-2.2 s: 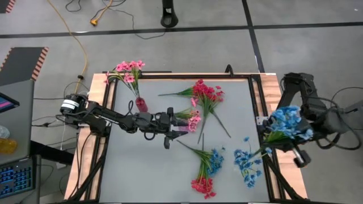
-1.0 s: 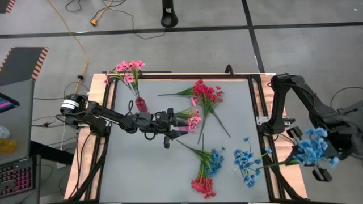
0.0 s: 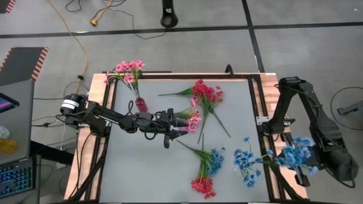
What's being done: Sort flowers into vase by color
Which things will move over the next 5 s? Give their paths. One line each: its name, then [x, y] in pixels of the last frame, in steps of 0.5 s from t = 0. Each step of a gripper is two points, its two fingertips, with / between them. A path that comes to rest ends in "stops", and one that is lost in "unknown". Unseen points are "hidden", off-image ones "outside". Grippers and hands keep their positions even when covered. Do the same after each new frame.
dense blue flower bunch: [292, 155] [283, 152] [277, 155] [274, 162] [271, 162] [263, 162] [253, 163] [252, 167] [252, 167] [255, 168] [257, 168]
robot's right gripper: [271, 164]/[270, 162] [266, 161]/[266, 159] [261, 165]/[260, 164] [260, 168]/[259, 167] [260, 170]/[259, 166] [257, 172]/[255, 161] [252, 174]/[250, 163] [259, 175]/[255, 165] [266, 176]/[262, 166] [272, 168]/[268, 158] [252, 147]/[251, 136]

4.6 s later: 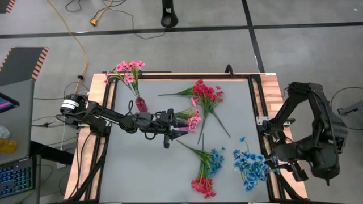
robot's left gripper: [188, 126]/[188, 132] [189, 124]/[188, 130] [188, 125]/[188, 131] [183, 124]/[183, 130] [175, 115]/[176, 121] [175, 115]/[176, 120] [173, 116]/[176, 119] [171, 121]/[175, 123] [169, 119]/[173, 119] [171, 117]/[175, 115] [172, 119]/[176, 117]
robot's right gripper: [272, 167]/[268, 157] [247, 141]/[248, 130] [228, 131]/[230, 121] [209, 128]/[209, 118] [206, 112]/[206, 104] [206, 111]/[206, 103] [206, 111]/[206, 103] [206, 114]/[206, 107] [204, 120]/[204, 112] [201, 116]/[202, 108] [199, 114]/[201, 106]

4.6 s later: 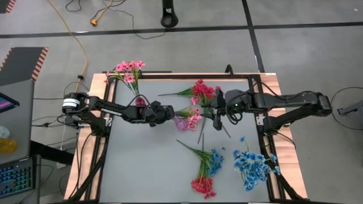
robot's left gripper: [170, 116]/[174, 115] [175, 119]/[178, 117] [176, 118]/[179, 116] [176, 119]/[180, 117] [177, 119]/[180, 116] [177, 118]/[180, 115] [176, 120]/[180, 117] [176, 119]/[179, 117] [177, 118]/[179, 117] [180, 112]/[182, 112] [184, 120]/[185, 123]

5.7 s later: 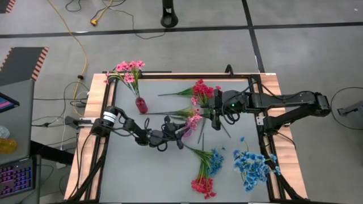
robot's left gripper: [188, 124]/[189, 127] [189, 126]/[190, 131] [188, 126]/[191, 134] [185, 125]/[188, 133] [175, 117]/[178, 126] [175, 110]/[177, 118] [176, 111]/[177, 119] [180, 110]/[181, 117] [178, 111]/[179, 118] [177, 113]/[177, 120] [177, 114]/[177, 121]

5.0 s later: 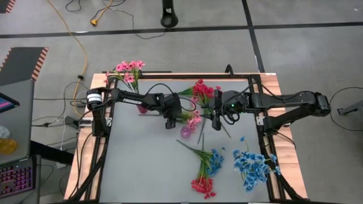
pink flower bunch: [182, 116] [181, 118] [181, 119] [181, 117] [181, 105] [175, 87] [161, 78] [140, 78] [134, 76] [135, 74] [138, 74]
robot's left gripper: [177, 114]/[177, 121] [177, 115]/[177, 122] [176, 118]/[176, 121] [176, 118]/[176, 119] [176, 109]/[176, 109] [170, 91]/[170, 91] [160, 82]/[160, 82] [144, 83]/[144, 83] [138, 80]/[138, 80] [139, 77]/[139, 77] [142, 79]/[142, 79]

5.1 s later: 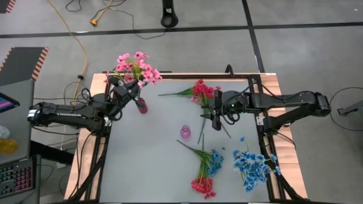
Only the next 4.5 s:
robot's left gripper: [142, 79]/[142, 79] [142, 80]/[142, 80] [138, 79]/[138, 80] [132, 81]/[137, 84] [134, 89]/[140, 94] [142, 105]/[146, 111] [148, 118]/[150, 124] stops
robot's right gripper: [201, 115]/[202, 107] [201, 115]/[202, 107] [201, 115]/[202, 107] [201, 115]/[202, 107] [201, 115]/[202, 107] [200, 115]/[201, 108] [201, 113]/[204, 108] [212, 107]/[219, 105] [206, 112]/[213, 111] [203, 114]/[209, 113]

